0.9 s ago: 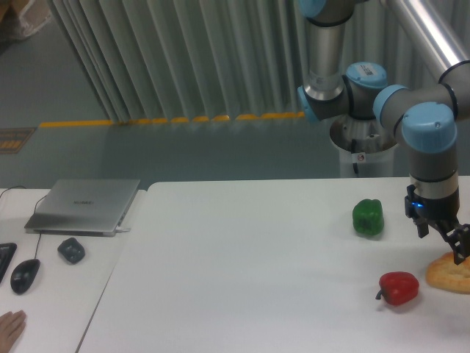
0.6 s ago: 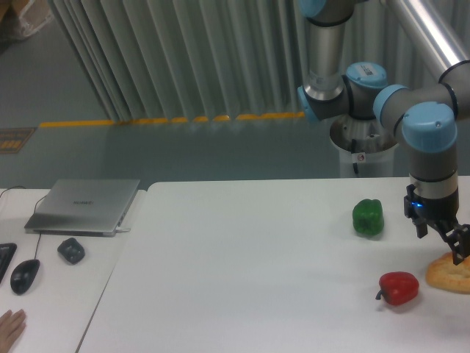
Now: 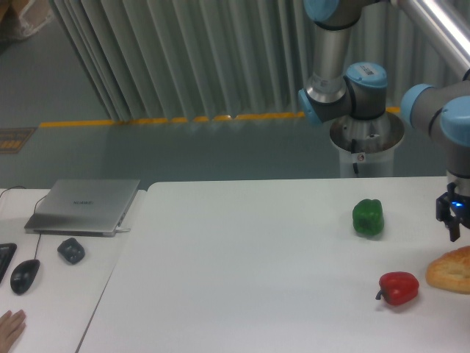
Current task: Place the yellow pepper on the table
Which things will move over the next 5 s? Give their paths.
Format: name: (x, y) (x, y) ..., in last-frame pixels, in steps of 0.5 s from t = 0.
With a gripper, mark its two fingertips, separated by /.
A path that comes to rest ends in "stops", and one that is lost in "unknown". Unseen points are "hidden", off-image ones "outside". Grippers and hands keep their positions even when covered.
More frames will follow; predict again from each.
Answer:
gripper: outside/(459, 238) outside outside outside outside outside outside outside outside outside outside

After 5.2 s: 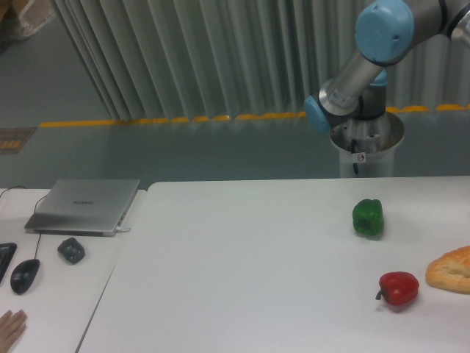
yellow bell pepper: hidden hidden hidden hidden hidden hidden hidden (456, 246) (439, 248) (408, 252) (400, 260)
gripper: outside outside outside outside outside outside outside outside (438, 247)/(426, 237) (422, 252)/(413, 241) (415, 264)/(404, 251)

